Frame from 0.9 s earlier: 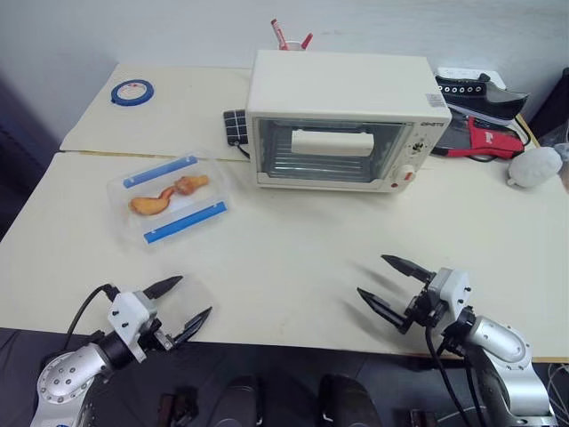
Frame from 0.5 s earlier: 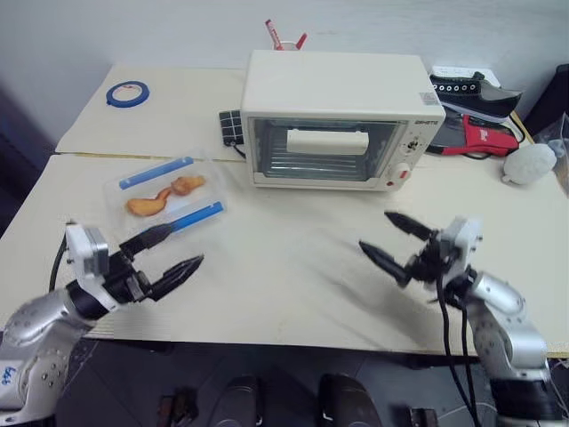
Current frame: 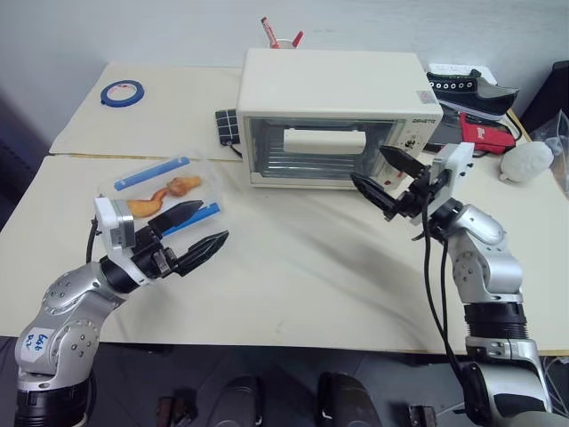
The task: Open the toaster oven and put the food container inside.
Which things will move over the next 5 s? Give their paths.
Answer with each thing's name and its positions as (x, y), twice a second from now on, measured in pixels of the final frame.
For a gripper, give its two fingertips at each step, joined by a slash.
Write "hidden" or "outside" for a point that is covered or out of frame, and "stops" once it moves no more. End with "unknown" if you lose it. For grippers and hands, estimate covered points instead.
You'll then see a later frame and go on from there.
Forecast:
clear food container with blue clips: (159, 198) (156, 199) (163, 197) (163, 197) (163, 197) (158, 199) (161, 198) (155, 201) (152, 211) (219, 212) (276, 204)
glass toaster oven door with white handle: (319, 150) (317, 166) (317, 200) (315, 211) (312, 221) (308, 223) (310, 224) (307, 223) (303, 222) (308, 223) (310, 223)
left gripper: (204, 201)/(229, 231) (198, 200)/(224, 225) (228, 160)/(234, 165) (249, 192)/(255, 199) (270, 223)/(276, 233) (130, 252)/(158, 268) (57, 230)/(95, 231) (78, 218)/(99, 219) (103, 214)/(106, 217) (167, 202)/(170, 205) (222, 187)/(224, 189)
right gripper: (379, 147)/(350, 174) (360, 180)/(330, 210) (353, 222)/(328, 260) (371, 224)/(346, 262) (389, 226)/(364, 265) (350, 215)/(333, 260) (336, 220)/(323, 269) (336, 225)/(322, 275) (337, 229)/(322, 278) (360, 231)/(342, 278) (375, 234)/(352, 279)

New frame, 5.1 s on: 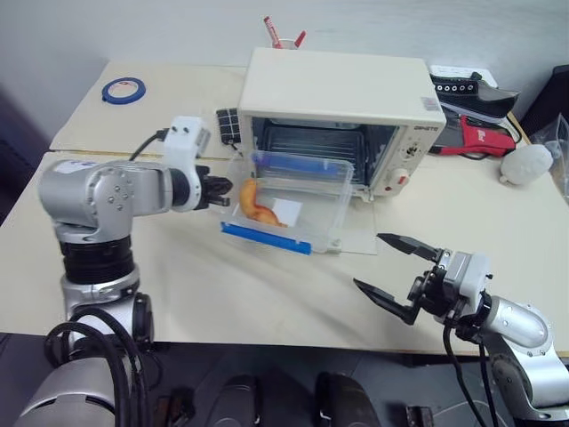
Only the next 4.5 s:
clear food container with blue clips: (286, 201) (307, 208) (303, 211) (310, 209) (309, 193) (316, 160) (311, 153) stops
glass toaster oven door with white handle: (310, 223) (312, 224) (308, 222) (311, 224) (309, 223) (310, 223) (306, 221) (307, 221) (302, 220) (314, 149)
left gripper: (231, 183)/(233, 186) (257, 184)/(259, 187) (216, 165)/(235, 176) (234, 236)/(236, 239) (283, 224)/(284, 227) (285, 197)/(286, 200) (258, 201)/(260, 204) (205, 227)/(212, 246) (187, 226)/(204, 262) (192, 217)/(212, 247)
right gripper: (376, 235)/(353, 279) (382, 232)/(355, 275) (390, 241)/(370, 278) (318, 280)/(317, 283) (343, 237)/(342, 240) (351, 200)/(350, 203) (370, 205)/(369, 208) (398, 242)/(397, 245) (363, 240)/(362, 244) (380, 165)/(379, 169)

